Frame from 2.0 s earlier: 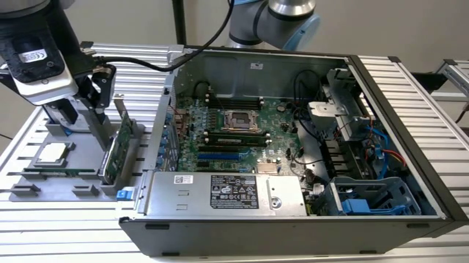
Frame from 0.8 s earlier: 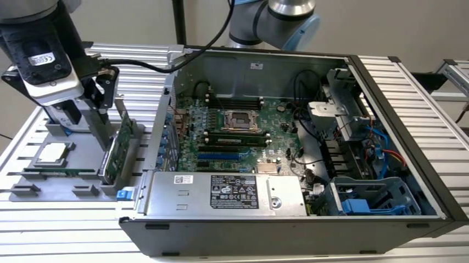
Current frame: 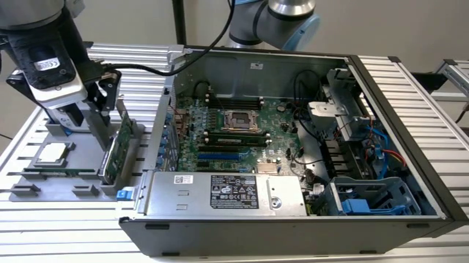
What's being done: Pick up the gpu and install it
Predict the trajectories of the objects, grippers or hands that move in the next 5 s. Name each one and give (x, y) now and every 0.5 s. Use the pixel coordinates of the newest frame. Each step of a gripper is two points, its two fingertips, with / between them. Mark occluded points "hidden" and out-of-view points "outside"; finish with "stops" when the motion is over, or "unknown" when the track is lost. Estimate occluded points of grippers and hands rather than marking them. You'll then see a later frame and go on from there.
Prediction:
gripper: (120, 117)/(64, 117) (121, 119)/(66, 119) (122, 122)/(68, 121) (123, 124)/(69, 123) (124, 125)/(71, 125) (125, 125)/(72, 125) (126, 126)/(74, 125) (126, 127)/(75, 126) stops

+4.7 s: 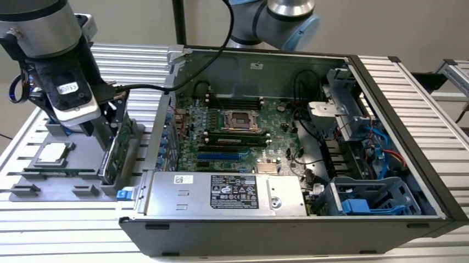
gripper: (127, 128)/(77, 128) (128, 130)/(78, 129) (129, 132)/(79, 131) (130, 134)/(81, 133) (131, 136)/(83, 136) (132, 138)/(84, 138) (133, 141)/(86, 140) (133, 143)/(87, 142) (134, 145)/(88, 144) (135, 147)/(90, 146) (136, 148)/(91, 148)

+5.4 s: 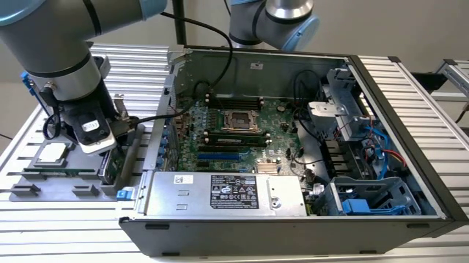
gripper: (136, 149)/(92, 149) (137, 150)/(92, 150) (137, 150)/(92, 150) (137, 150)/(92, 150) (117, 154)/(117, 154) (117, 154)/(117, 154) (117, 154)/(117, 154) (117, 154)/(117, 154) (116, 153)/(116, 153) (115, 151)/(115, 151) (114, 148)/(114, 148)

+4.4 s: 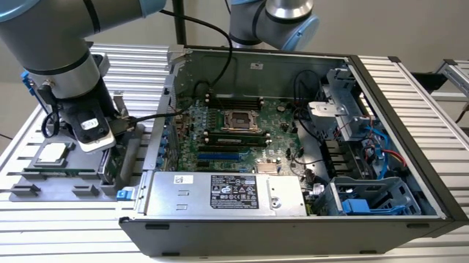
green graphics card: (115, 148) (114, 147) (113, 145) (112, 143) (110, 142) (109, 140) (108, 138) (107, 135) (106, 133) (105, 132) (103, 129)
gripper: (115, 151)/(115, 151) (114, 149)/(114, 149) (113, 147)/(113, 147) (112, 144)/(112, 144) (111, 143)/(111, 143) (110, 141)/(110, 141) (109, 139)/(109, 139) (108, 137)/(108, 137) (107, 135)/(107, 135) (106, 132)/(106, 132) (105, 130)/(105, 130)

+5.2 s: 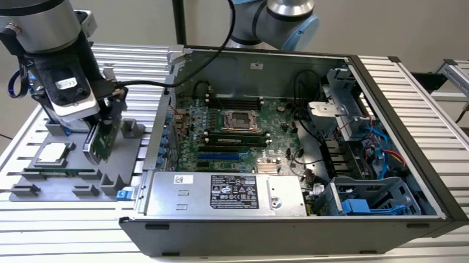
green graphics card: (103, 129) (101, 126) (100, 124) (98, 121) (97, 118) (95, 115) (93, 111) (92, 107) (90, 103) (89, 100) (87, 96)
gripper: (104, 129)/(104, 129) (103, 126)/(103, 126) (102, 123)/(102, 123) (100, 120)/(100, 120) (98, 117)/(98, 117) (96, 113)/(96, 113) (95, 110)/(95, 110) (93, 107)/(93, 107) (91, 103)/(91, 103) (89, 99)/(89, 99) (87, 95)/(87, 95)

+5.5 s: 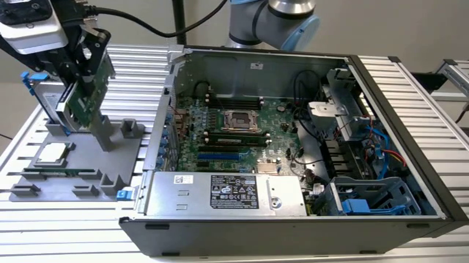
green graphics card: (85, 91) (83, 86) (81, 83) (78, 78) (77, 76) (78, 75) (81, 75) (86, 76) (92, 76) (97, 76) (102, 77)
gripper: (85, 91)/(85, 91) (82, 86)/(82, 86) (80, 81)/(80, 81) (78, 77)/(78, 77) (76, 74)/(76, 74) (76, 74)/(76, 74) (80, 74)/(80, 74) (85, 74)/(85, 74) (90, 74)/(90, 74) (96, 74)/(96, 74) (102, 74)/(102, 74)

